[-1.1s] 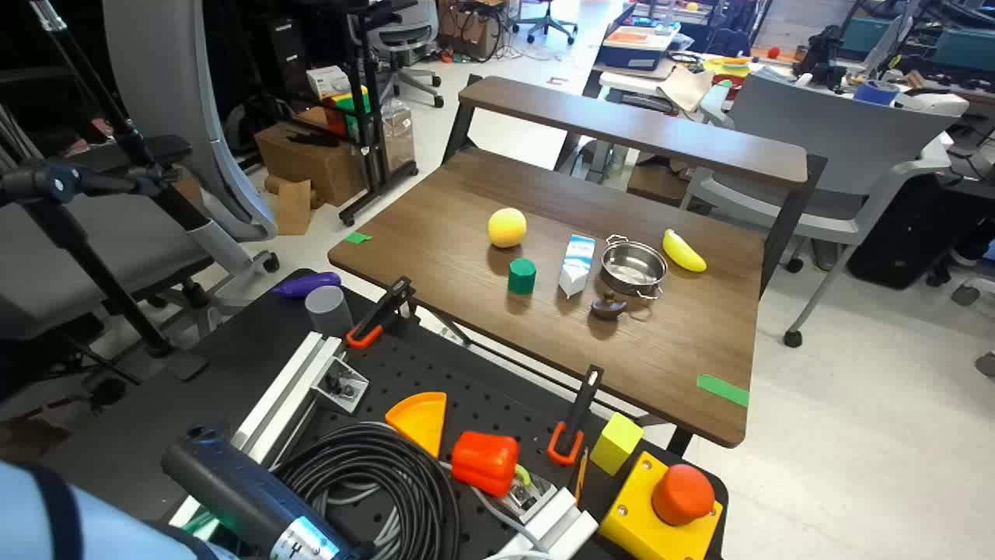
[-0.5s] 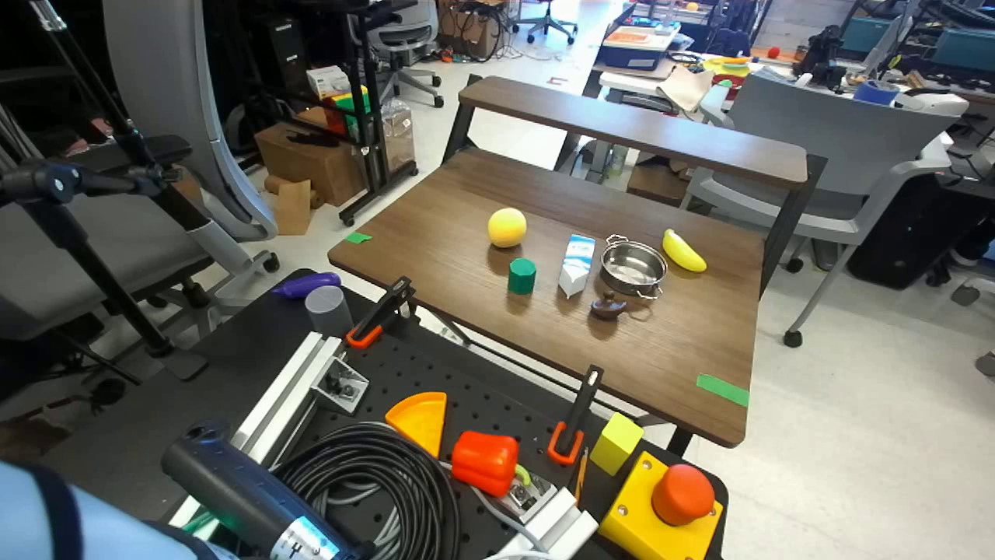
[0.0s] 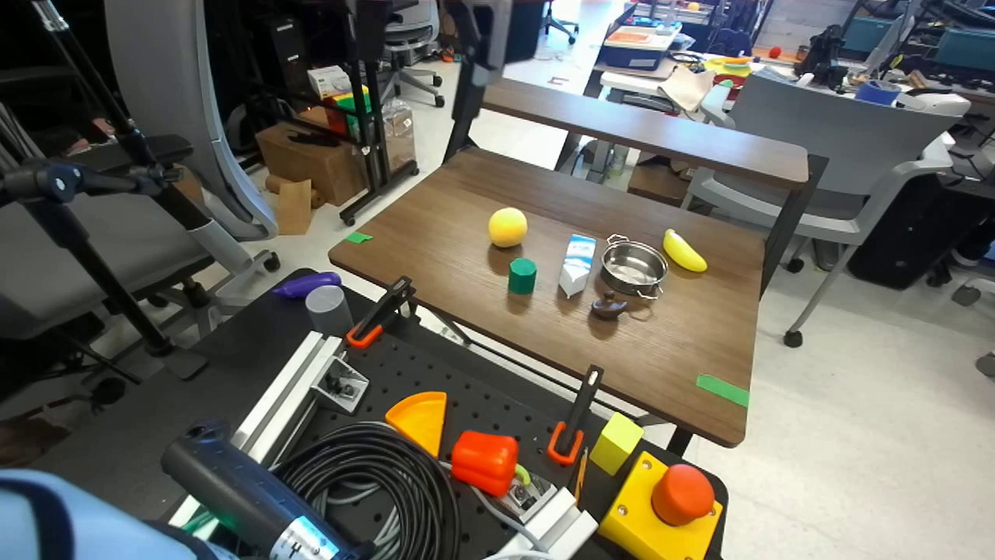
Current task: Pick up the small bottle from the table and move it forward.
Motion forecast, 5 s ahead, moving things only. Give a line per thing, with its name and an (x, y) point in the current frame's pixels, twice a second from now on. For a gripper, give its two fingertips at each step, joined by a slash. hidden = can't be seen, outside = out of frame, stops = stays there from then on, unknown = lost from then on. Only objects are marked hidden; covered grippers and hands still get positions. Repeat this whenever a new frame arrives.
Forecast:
small dark brown bottle: (608, 308) (608, 308) (608, 308) (608, 308) (608, 308) (608, 308) (608, 308) (608, 308) (608, 308) (609, 308) (597, 278)
gripper: (466, 120)/(379, 65) (536, 240)/(497, 171) (593, 278)/(581, 220) (611, 316)/(608, 265) (612, 336)/(611, 287) (611, 331)/(611, 284) (605, 323)/(603, 277) (608, 328)/(605, 283) (615, 326)/(611, 292) (612, 321)/(610, 301) (599, 290)/(595, 270)

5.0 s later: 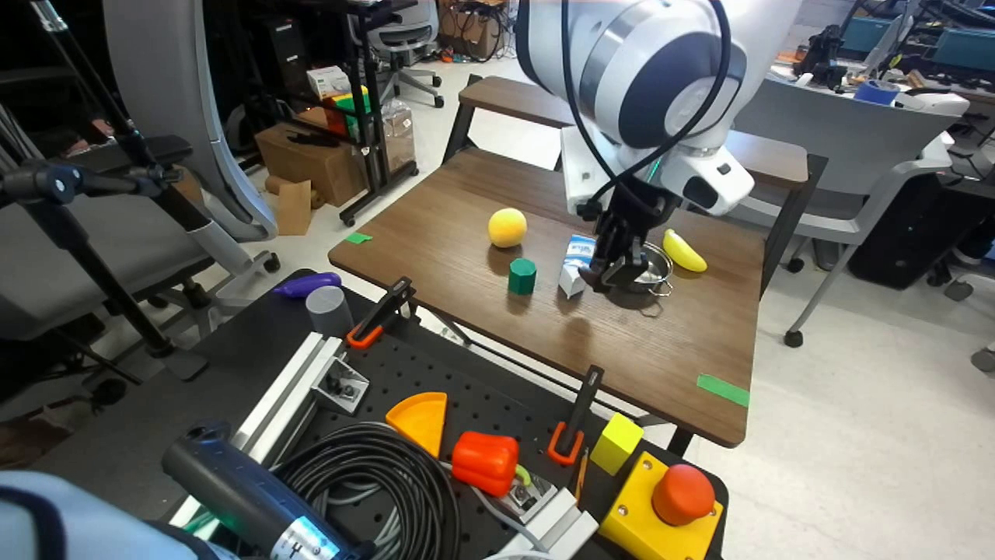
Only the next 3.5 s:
small dark brown bottle: (597, 278) (576, 193) (559, 146) (570, 161) (572, 190) (574, 203) (578, 213) (577, 213)
gripper: (599, 290)/(595, 270) (589, 204)/(582, 183) (560, 145)/(549, 128) (586, 176)/(574, 164) (582, 199)/(570, 189) (584, 211)/(573, 202) (589, 220)/(574, 209) (597, 219)/(572, 201)

